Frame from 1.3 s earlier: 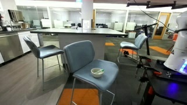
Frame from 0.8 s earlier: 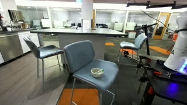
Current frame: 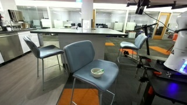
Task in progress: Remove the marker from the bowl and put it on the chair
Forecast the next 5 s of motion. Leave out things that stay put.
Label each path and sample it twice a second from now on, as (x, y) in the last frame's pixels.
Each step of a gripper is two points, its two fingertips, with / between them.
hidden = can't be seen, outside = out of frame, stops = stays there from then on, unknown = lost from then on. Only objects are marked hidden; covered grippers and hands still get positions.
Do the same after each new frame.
green-capped marker: (99, 71) (99, 71) (99, 71) (99, 71) (99, 71) (99, 71) (99, 71) (99, 71) (99, 71) (99, 71) (100, 65)
gripper: (136, 14)/(140, 14) (127, 29)/(128, 31) (122, 42)/(122, 45) (115, 55)/(116, 59) (107, 63)/(109, 67) (102, 67)/(104, 72) (99, 68)/(101, 73) (99, 69)/(101, 73) (99, 72)/(100, 75) (98, 73)/(98, 74) (98, 67)/(99, 68)

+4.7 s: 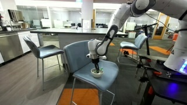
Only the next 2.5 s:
green-capped marker: (98, 71) (101, 63) (104, 59) (103, 63) (102, 69) (101, 73)
gripper: (97, 72)/(98, 73) (101, 64)/(101, 65) (104, 60)/(104, 60) (102, 57)/(102, 58) (103, 56)/(103, 59) (106, 50)/(108, 54)

